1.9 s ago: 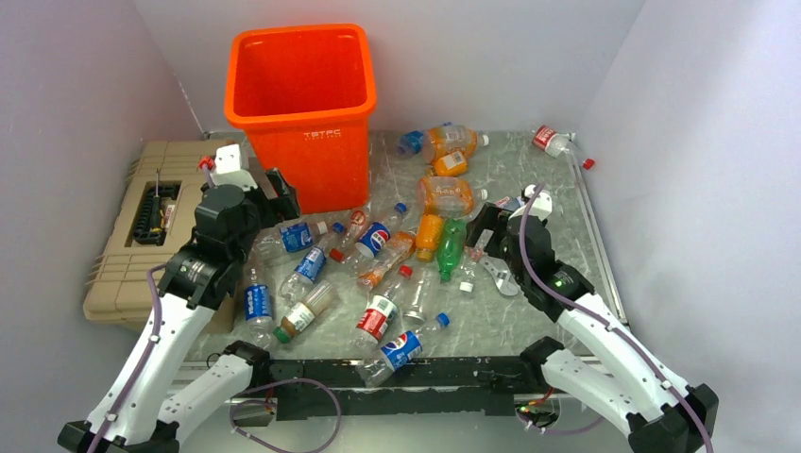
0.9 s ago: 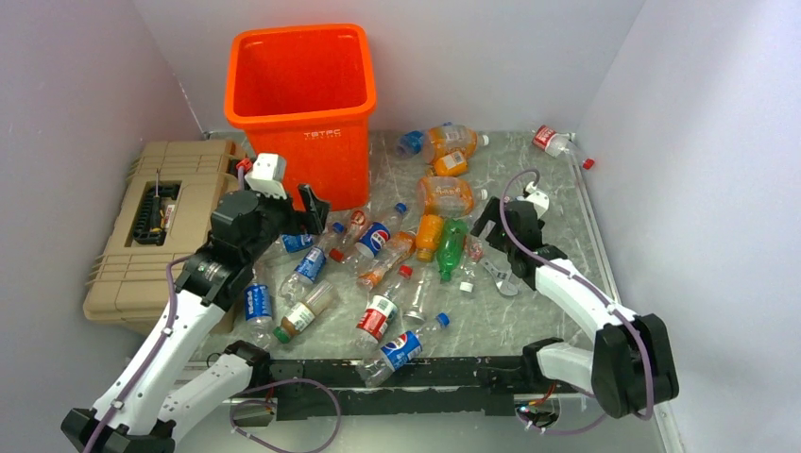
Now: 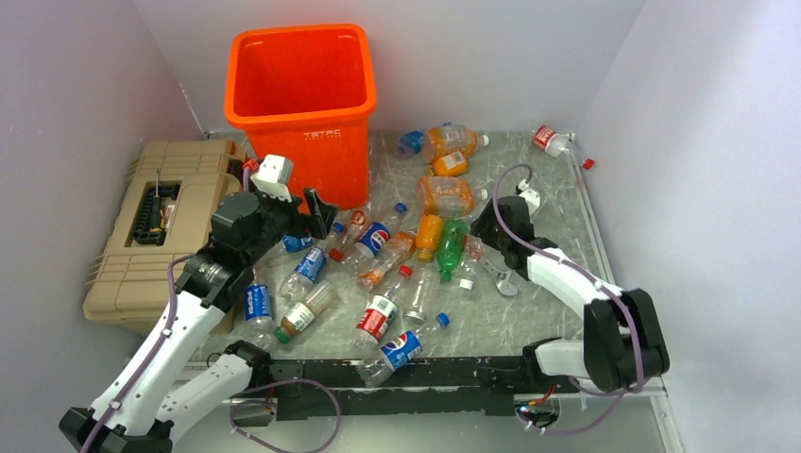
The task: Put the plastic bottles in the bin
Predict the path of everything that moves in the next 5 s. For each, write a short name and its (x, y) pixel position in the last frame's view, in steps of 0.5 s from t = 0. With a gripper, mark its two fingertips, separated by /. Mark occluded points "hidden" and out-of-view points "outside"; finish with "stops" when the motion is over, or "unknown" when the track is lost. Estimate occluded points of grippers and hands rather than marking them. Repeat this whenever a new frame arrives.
clear bottle with white cap: (472, 257) (437, 230) (394, 234) (384, 233) (392, 220) (427, 232) (420, 237) (412, 242) (406, 248) (410, 245) (428, 236)
robot's left gripper: (303, 199)/(337, 206) (345, 209)/(367, 230) (376, 234)/(379, 264) (386, 252)/(385, 274) (384, 249)/(386, 264) (408, 214)/(411, 235) (411, 221)/(404, 229) (408, 224)/(400, 231) (402, 232)/(394, 238) (400, 232)/(392, 239) (397, 199)/(402, 236)
robot's right gripper: (475, 224)/(492, 233) (442, 200)/(453, 195) (386, 231)/(390, 217) (382, 226)/(384, 213) (396, 230)/(407, 206) (466, 249)/(480, 222) (439, 266)/(461, 247) (427, 270)/(455, 252) (409, 285)/(435, 266) (408, 287)/(423, 275) (454, 252)/(472, 243)

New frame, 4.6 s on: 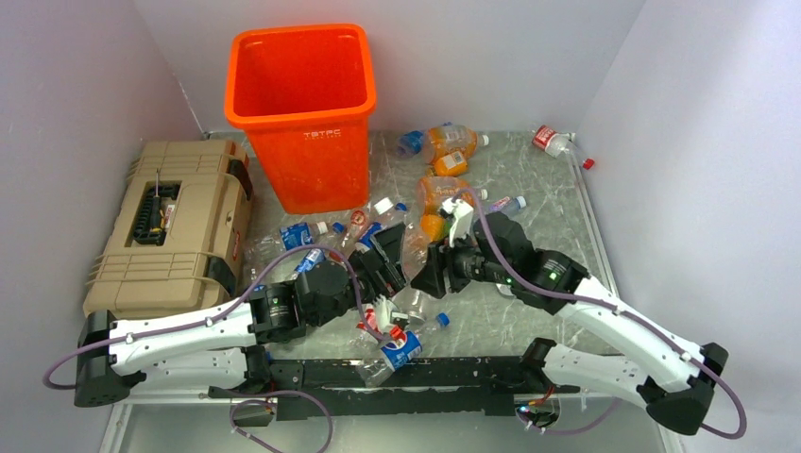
clear bottle with white cap: (412, 244) (434, 233) (456, 221) (454, 220) (449, 220) (437, 215) (331, 59) hidden hidden hidden hidden
robot's left gripper: (404, 226)/(388, 243) (393, 193)/(412, 235) (398, 173)/(420, 191) (450, 168)/(461, 185) (456, 180)/(461, 186) (445, 168)/(451, 175) (307, 2)/(322, 6) (282, 29)/(297, 29) (265, 32)/(316, 40) (352, 193)/(384, 215) (343, 213)/(377, 228)
robot's right gripper: (413, 282)/(428, 270) (457, 248)/(476, 240) (447, 254)/(464, 244) (434, 254)/(450, 243) (431, 255)/(447, 244) (434, 253)/(462, 235) (454, 248)/(481, 239) (453, 252)/(481, 250) (454, 253)/(485, 255) (467, 238)/(500, 251) (474, 244)/(504, 257)

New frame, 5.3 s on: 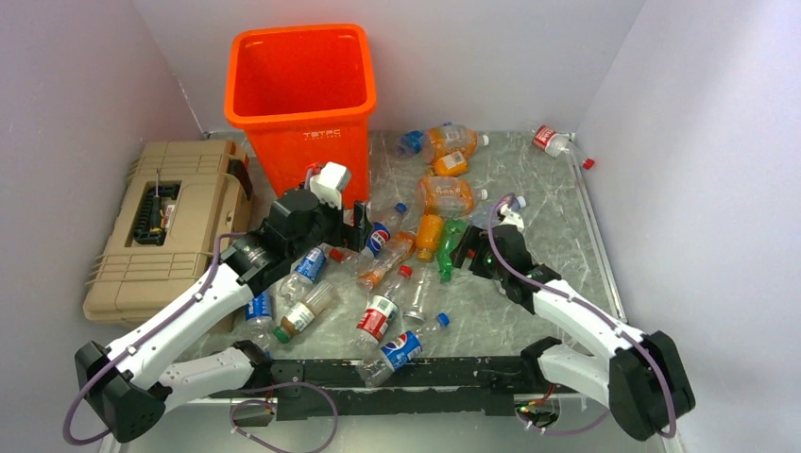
green bottle: (451, 249) (450, 248) (448, 247) (432, 253) (414, 262) (416, 257) (401, 271) stops
clear bottle with wide silver cap: (419, 295) (419, 295) (419, 295) (419, 295) (419, 295) (420, 295) (424, 296) (435, 300) (441, 302) stops
robot's left gripper: (338, 212)/(372, 225) (339, 211)/(373, 226) (341, 212)/(374, 227) (344, 212)/(377, 228) (388, 220)/(409, 239) (392, 227)/(411, 239) (378, 218)/(400, 229) (359, 226)/(388, 232) (350, 230)/(382, 239) (345, 239)/(377, 249) (344, 237)/(376, 248)
robot's right gripper: (452, 253)/(480, 262) (443, 252)/(467, 259) (443, 250)/(459, 254) (447, 240)/(463, 240) (417, 276)/(429, 265) (420, 265)/(432, 254) (427, 256)/(434, 250) (424, 258)/(449, 252) (442, 266)/(472, 276) (434, 282)/(464, 297) (433, 282)/(458, 294)

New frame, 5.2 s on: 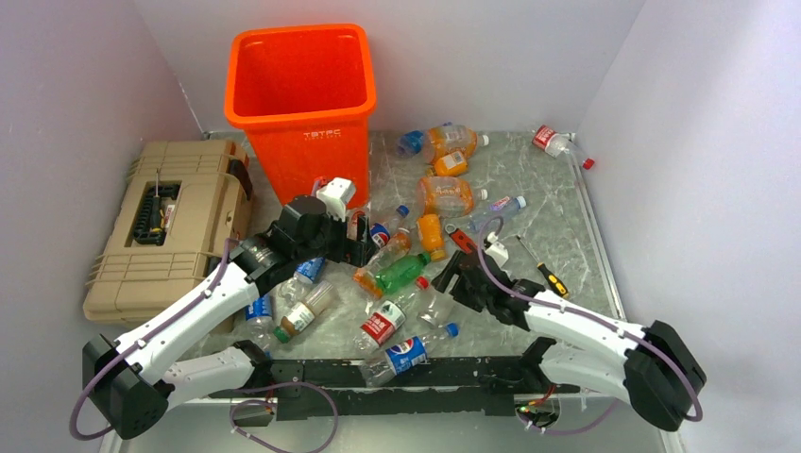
clear bottle with wide silver cap: (442, 302) (444, 256) (433, 239) (428, 231) (425, 229) (412, 210) (344, 97) (308, 38) hidden hidden hidden
robot's left gripper: (344, 237)/(376, 248) (360, 212)/(386, 235) (405, 225)/(410, 258) (417, 226)/(419, 254) (418, 232)/(421, 252) (413, 228)/(417, 247) (342, 95)/(372, 114) (276, 58)/(307, 62) (266, 58)/(309, 61) (297, 104)/(338, 123) (364, 226)/(386, 247)
robot's right gripper: (435, 281)/(458, 293) (446, 236)/(467, 237) (427, 230)/(442, 216) (421, 224)/(433, 207) (419, 223)/(430, 207) (435, 224)/(454, 204) (475, 232)/(501, 221) (460, 247)/(488, 241) (465, 250)/(494, 246) (455, 247)/(488, 247) (443, 250)/(474, 254)

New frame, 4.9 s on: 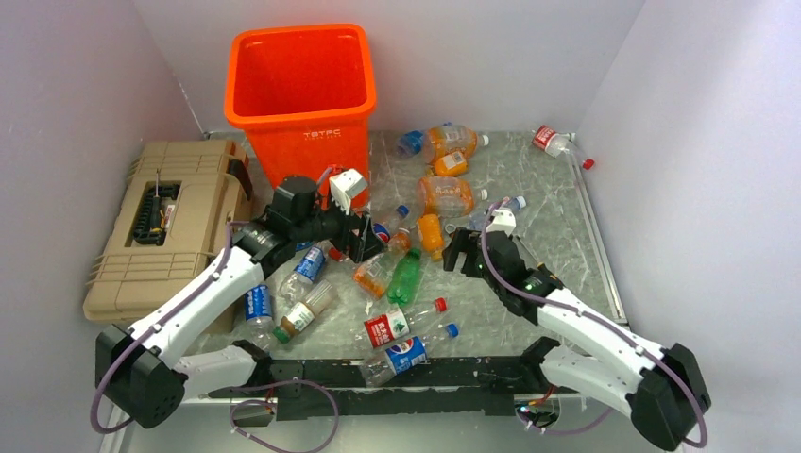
small orange juice bottle: (432, 237) (432, 237) (432, 237) (435, 234) (427, 229) (411, 223) (397, 224) (398, 225) (400, 233) (401, 247) (407, 249)
robot's left gripper: (365, 225)/(386, 246) (347, 207)/(376, 228) (345, 208)/(375, 230) (343, 207)/(374, 229) (354, 214)/(381, 238) (387, 223)/(401, 252) (394, 230)/(405, 253) (396, 240)/(401, 251) (384, 227)/(390, 244) (386, 222)/(381, 234) (400, 222)/(392, 232)
robot's right gripper: (444, 251)/(476, 254) (423, 234)/(456, 234) (417, 227)/(446, 225) (423, 232)/(442, 230) (433, 203)/(447, 201) (409, 215)/(412, 212) (394, 216)/(395, 211) (388, 223)/(394, 213) (434, 224)/(457, 203) (418, 256)/(446, 241) (410, 257)/(433, 244)

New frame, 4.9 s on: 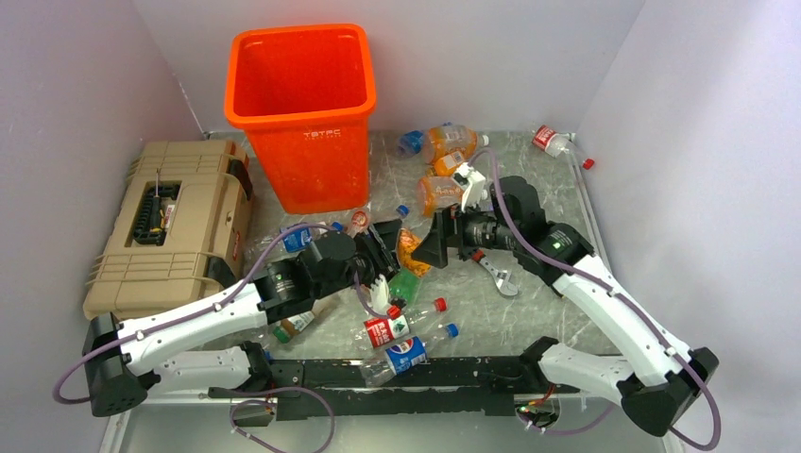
small orange juice bottle: (407, 249) (408, 245) (434, 235) (437, 231) (433, 229) (424, 232) (408, 212) (318, 98) hidden hidden hidden
robot's left gripper: (399, 223)/(392, 232) (399, 222)/(391, 231) (377, 194)/(387, 232) (387, 183)/(410, 194) (418, 200)/(429, 207) (429, 210)/(435, 213) (415, 191)/(424, 198) (291, 48)/(314, 52) (257, 44)/(303, 47) (261, 113)/(305, 128) (299, 199)/(332, 208)
robot's right gripper: (412, 255)/(437, 242) (405, 267)/(418, 259) (427, 256)/(442, 246) (429, 253)/(443, 242) (422, 251)/(435, 239) (415, 253)/(428, 241) (417, 253)/(437, 234) (436, 255)/(460, 242) (432, 252)/(459, 244) (429, 240)/(458, 240) (450, 236)/(481, 244)

